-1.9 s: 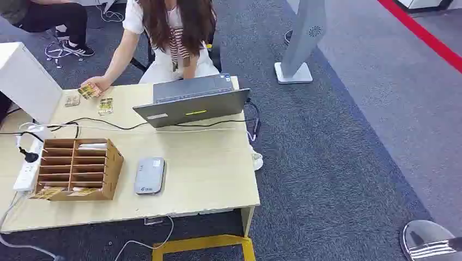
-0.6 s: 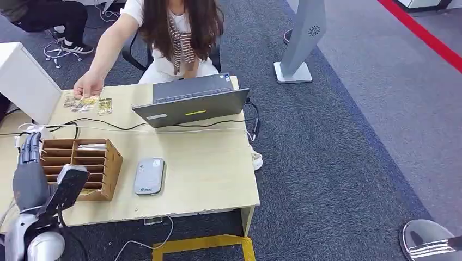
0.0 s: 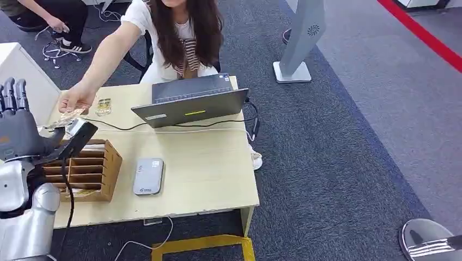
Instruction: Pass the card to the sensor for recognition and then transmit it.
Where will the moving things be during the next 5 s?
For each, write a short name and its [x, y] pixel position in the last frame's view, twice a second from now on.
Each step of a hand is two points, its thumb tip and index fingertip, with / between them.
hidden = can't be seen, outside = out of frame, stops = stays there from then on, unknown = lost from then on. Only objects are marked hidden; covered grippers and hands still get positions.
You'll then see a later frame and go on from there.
yellow patterned card: [67, 118] [58, 103] [52, 94] [68, 114] [93, 137] [118, 151] [133, 160] [140, 169] [141, 169] [134, 151] [112, 117]
left robot hand: [61, 130]/[22, 81] [51, 114]/[22, 62] [46, 100]/[40, 85] [65, 118]/[65, 110] [91, 141]/[93, 134] [114, 155]/[116, 148] [129, 164]/[131, 157] [135, 171]/[138, 165] [136, 172]/[139, 165] [130, 154]/[132, 148] [106, 121]/[108, 114]
seated woman's hand: [70, 110]/[61, 111] [53, 98]/[44, 97] [51, 91]/[48, 96] [89, 95]/[83, 100] [122, 91]/[118, 95] [131, 88]/[126, 92] [132, 87]/[126, 92] [132, 87]/[126, 92] [132, 87]/[126, 92] [132, 87]/[126, 92] [107, 86]/[111, 93]
background person's hand: [68, 30]/[61, 32] [66, 30]/[59, 32] [70, 18]/[65, 20] [70, 19]/[65, 21] outside outside outside outside outside outside outside

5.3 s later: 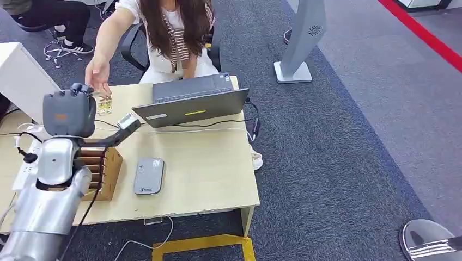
yellow patterned card: [97, 95] [84, 77] [93, 92] [100, 105] stops
yellow patterned card: [83, 192] [83, 192] [83, 192] [83, 192] [83, 192] [83, 192] [83, 192] [83, 192] [84, 192] [84, 190] [86, 171]
left robot hand: [90, 99]/[90, 92] [81, 85]/[76, 61] [95, 106]/[83, 59] [102, 132]/[92, 88] [94, 165]/[86, 122] [85, 197]/[81, 156] [79, 214]/[77, 178] [77, 205]/[76, 182] [75, 197]/[76, 187] [76, 193]/[76, 185] [78, 175]/[79, 168]
seated woman's hand: [89, 86]/[100, 94] [75, 72]/[78, 79] [90, 88]/[84, 90] [96, 99]/[90, 100] outside outside outside outside outside outside [133, 61]/[140, 71]

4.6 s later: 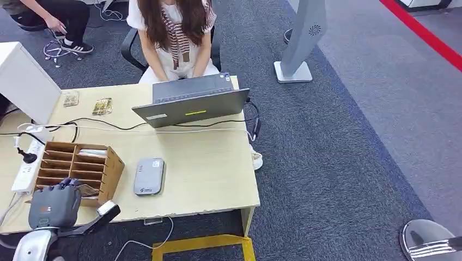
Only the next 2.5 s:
yellow patterned card: [84, 190] [87, 167] [59, 123] [47, 91] [91, 101] [104, 102]
left robot hand: [77, 192]/[77, 184] [78, 171]/[79, 164] [51, 128]/[51, 120] [34, 95]/[26, 80] [40, 117]/[13, 78] [3, 166]/[0, 141]
seated woman's hand: outside [133, 61]/[140, 71] [83, 75]/[86, 84] [52, 88]/[50, 95] [85, 96]/[78, 97] [92, 94]/[86, 94]

